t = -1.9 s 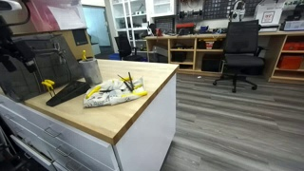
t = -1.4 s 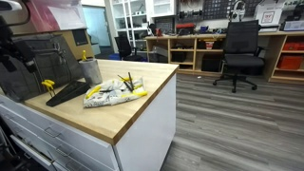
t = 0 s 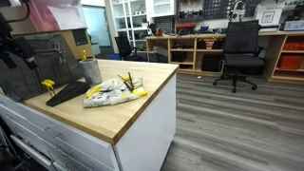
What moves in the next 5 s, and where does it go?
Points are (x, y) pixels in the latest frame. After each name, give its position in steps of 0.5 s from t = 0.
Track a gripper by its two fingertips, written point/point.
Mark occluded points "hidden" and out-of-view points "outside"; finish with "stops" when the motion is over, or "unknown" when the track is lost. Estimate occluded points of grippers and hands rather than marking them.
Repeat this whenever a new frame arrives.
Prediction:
gripper: (34, 68)/(15, 67) (37, 54)/(18, 54) (44, 41)/(26, 41) (54, 32)/(37, 32) (65, 26)/(49, 26) (71, 24)/(55, 24) (71, 24)/(55, 24) (78, 21)/(64, 22) (90, 27)/(77, 28) (94, 33)/(80, 34) (90, 36)/(76, 36)

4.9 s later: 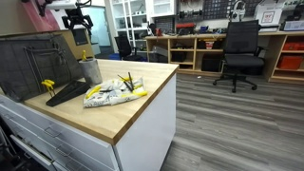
yellow T-handle hex key: (86, 62) (86, 62) (86, 62) (86, 62) (86, 62) (86, 62) (86, 62) (86, 62) (86, 62) (85, 60) (85, 56)
gripper: (90, 35)/(76, 36) (91, 35)/(77, 36) (90, 39)/(76, 39) (92, 46)/(78, 47) (91, 50)/(76, 51) (91, 52)/(76, 52) (90, 54)/(75, 55) (89, 56)/(74, 57) (87, 57)/(79, 58) (85, 56)/(82, 56) (87, 50)/(84, 50)

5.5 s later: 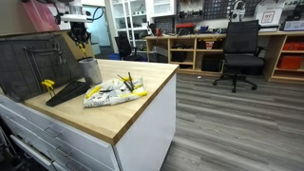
yellow T-handle hex key: (84, 52) (86, 58) (86, 63) (85, 65) stops
gripper: (84, 48)/(81, 48) (82, 51)/(79, 51) (88, 60)/(86, 60) (89, 60)/(81, 60) (91, 46)/(77, 48) (84, 46)/(67, 45) (88, 54)/(72, 54) (88, 52)/(72, 53) (89, 55)/(73, 56) (89, 56)/(73, 57) (87, 56)/(71, 57)

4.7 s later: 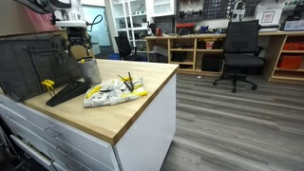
yellow T-handle hex key: (85, 66) (85, 66) (85, 66) (85, 66) (86, 65) (86, 62) (85, 55) (79, 50) (72, 48) (65, 50) (60, 57)
gripper: (88, 56)/(72, 57) (87, 56)/(71, 58) (88, 57)/(72, 58) (87, 59)/(74, 60) (84, 61)/(81, 61) (85, 59)/(82, 59) (84, 48)/(81, 48) (79, 41)/(76, 41) (70, 39)/(67, 39) (64, 41)/(61, 41) (59, 49)/(55, 49)

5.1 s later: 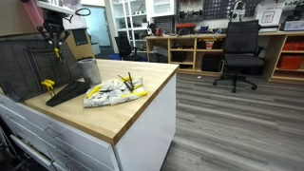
yellow T-handle hex key: (59, 58) (56, 63) (60, 65) (67, 60) (69, 59) (64, 66) (55, 75) (50, 80) (52, 79) stops
gripper: (58, 50)/(55, 50) (56, 55)/(53, 55) (57, 58)/(53, 58) (68, 50)/(65, 50) (69, 50)/(65, 50) (63, 59)/(59, 60) (51, 69)/(47, 69) (48, 74)/(44, 74) (52, 71)/(48, 71) (52, 71)/(49, 71) (53, 72)/(50, 72)

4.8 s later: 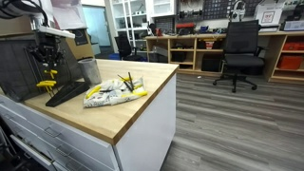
gripper: (53, 71)/(50, 71) (55, 72)/(52, 72) (58, 74)/(55, 74) (59, 71)/(56, 71) (57, 71)/(54, 71) stops

